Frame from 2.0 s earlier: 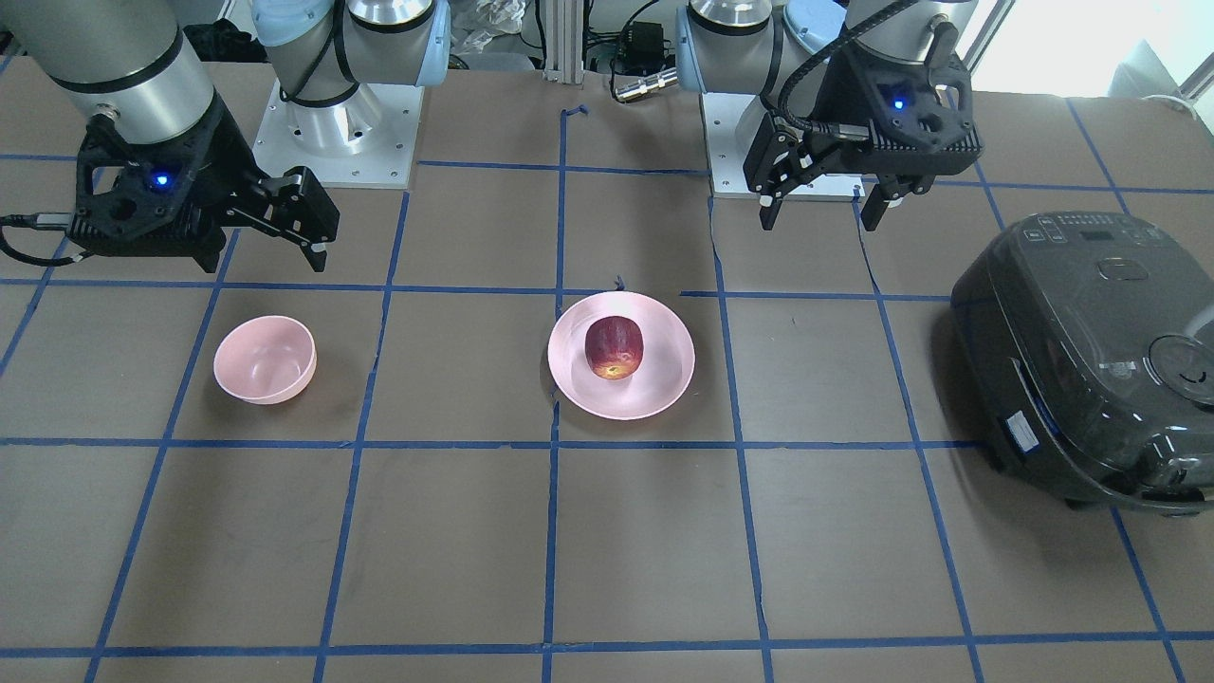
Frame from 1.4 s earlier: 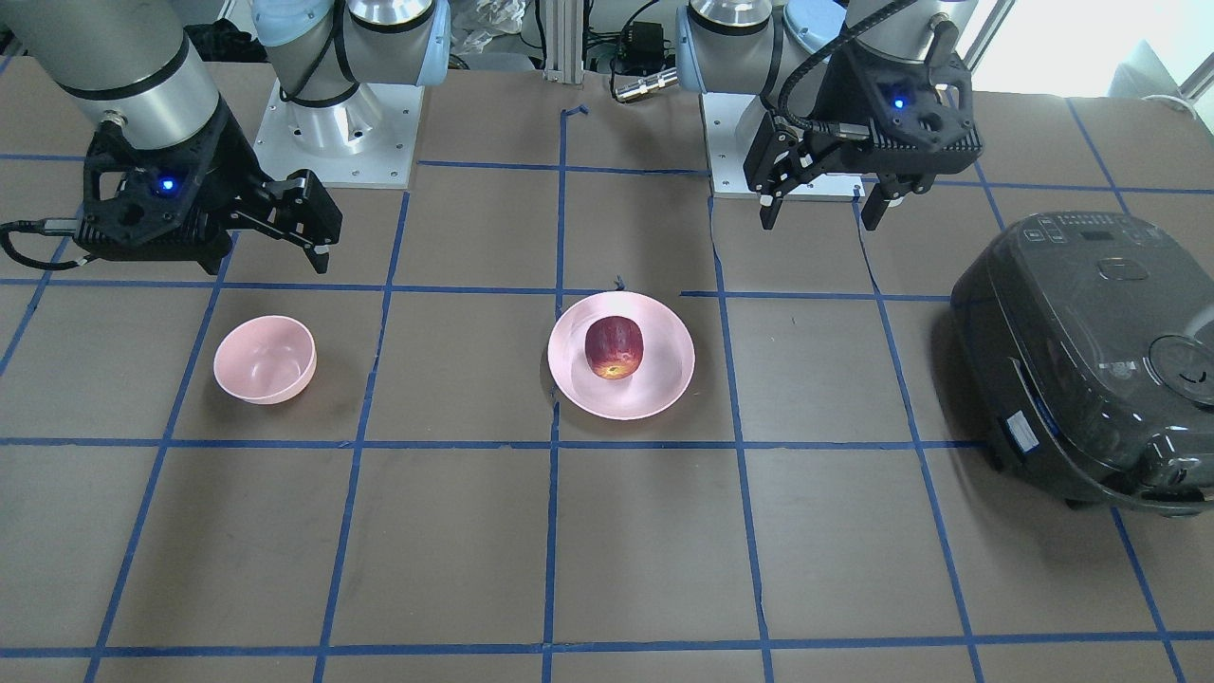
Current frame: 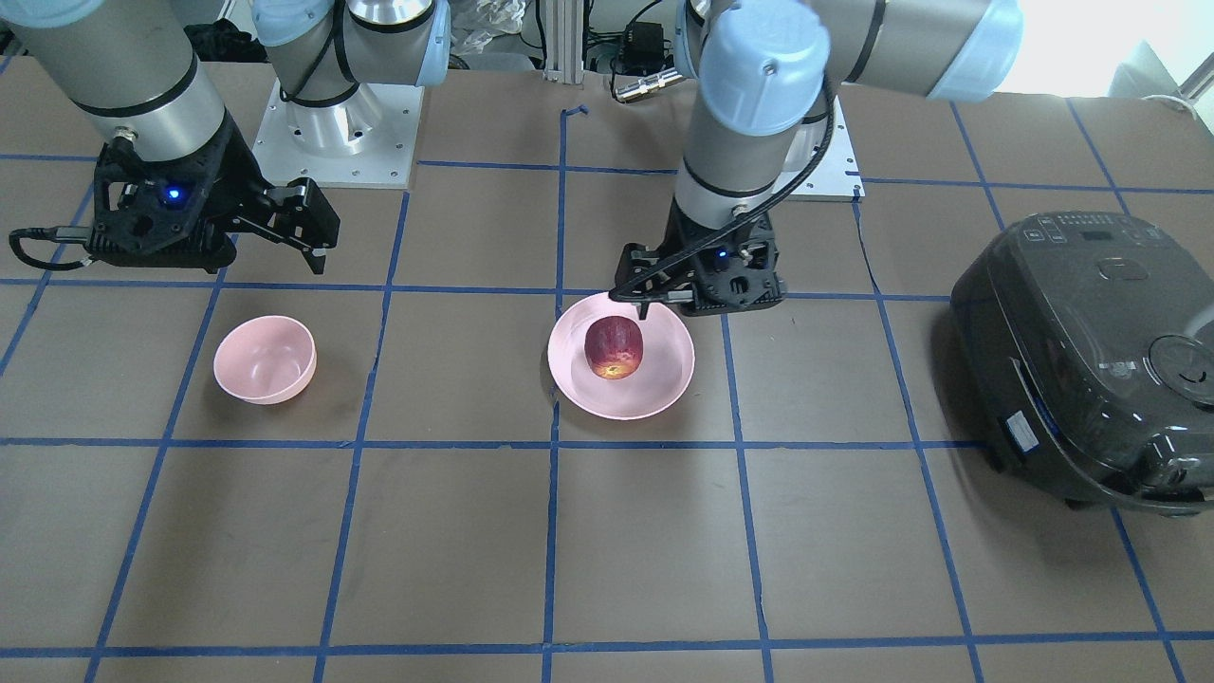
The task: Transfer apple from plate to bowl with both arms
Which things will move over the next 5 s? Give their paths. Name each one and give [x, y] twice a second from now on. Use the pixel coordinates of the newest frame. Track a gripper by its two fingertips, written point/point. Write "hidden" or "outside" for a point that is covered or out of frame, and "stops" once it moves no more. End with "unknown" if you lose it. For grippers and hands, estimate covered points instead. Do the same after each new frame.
red apple: [613, 345] [613, 347] [613, 348] [612, 351] [607, 362] [579, 364] [537, 353] stops
small pink bowl: [264, 359] [264, 359] [264, 359] [264, 359] [264, 359] [264, 359] [264, 359] [264, 359] [264, 359] [264, 356] [294, 356]
robot's left gripper: [725, 302]/[647, 311] [650, 338]/[583, 349] [644, 344]/[581, 354] [644, 342]/[584, 350] [633, 355]/[577, 361] [605, 350]/[544, 361] [560, 335]/[499, 352] stops
robot's right gripper: [316, 265]/[220, 265] [314, 256]/[217, 254] [305, 263]/[209, 261] [286, 269]/[193, 266] [294, 251]/[202, 249] [272, 291]/[184, 293] [231, 355]/[152, 362] [241, 365]/[170, 373] [257, 354]/[193, 361] [250, 355]/[221, 357] [233, 359]/[230, 359]

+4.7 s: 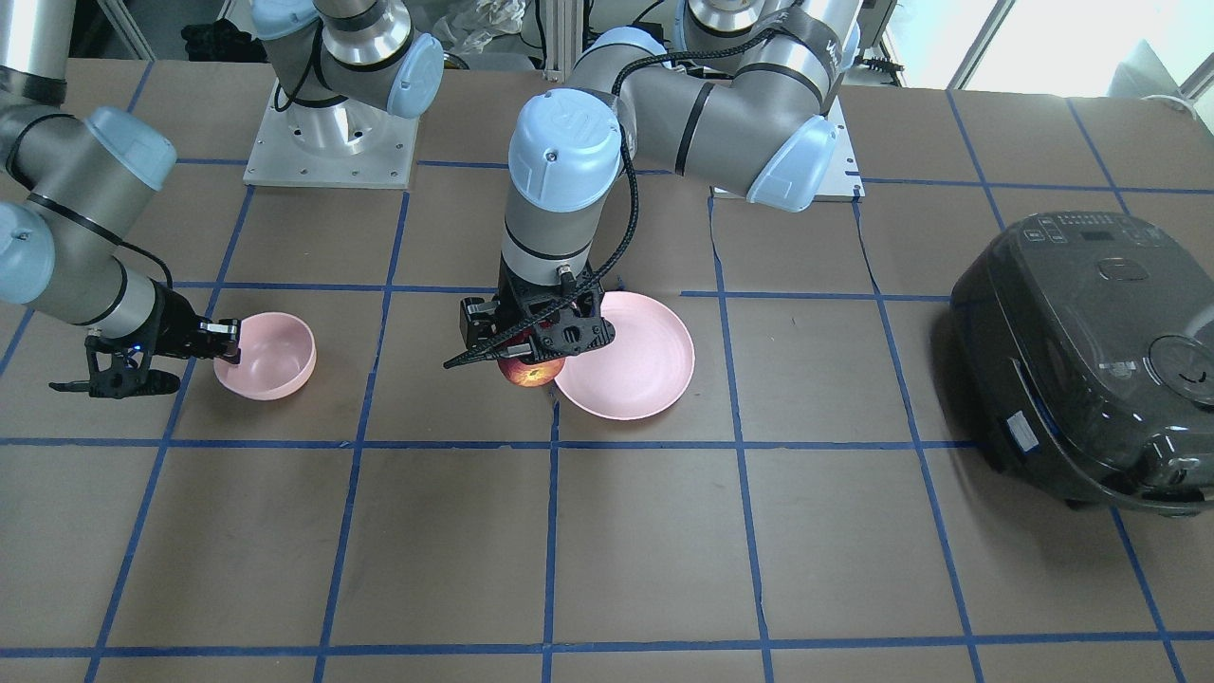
red apple: [531, 357] [536, 358] [539, 359] [537, 358] [527, 354] [517, 350] [501, 349] [472, 353] [466, 357] stops
small pink bowl: [264, 355] [317, 357] [375, 359] [438, 358] [447, 357] [456, 356] stops
robot's left gripper: [556, 338]/[494, 354] [563, 341]/[501, 357] [565, 342]/[502, 358] [565, 343]/[503, 358] [565, 340]/[503, 356] [561, 338]/[500, 355] [516, 325]/[460, 348] [490, 335]/[438, 359] [493, 338]/[434, 364] [522, 337]/[451, 353] [664, 275]/[575, 273]
robot's right gripper: [241, 356]/[228, 357] [244, 359]/[241, 359] [350, 361]/[348, 360] [409, 355]/[406, 355] [432, 345]/[429, 345] [430, 363]/[387, 358] [340, 367]/[272, 361] [272, 330]/[192, 322] [240, 313]/[150, 304] [242, 290]/[149, 276] [317, 256]/[222, 244]

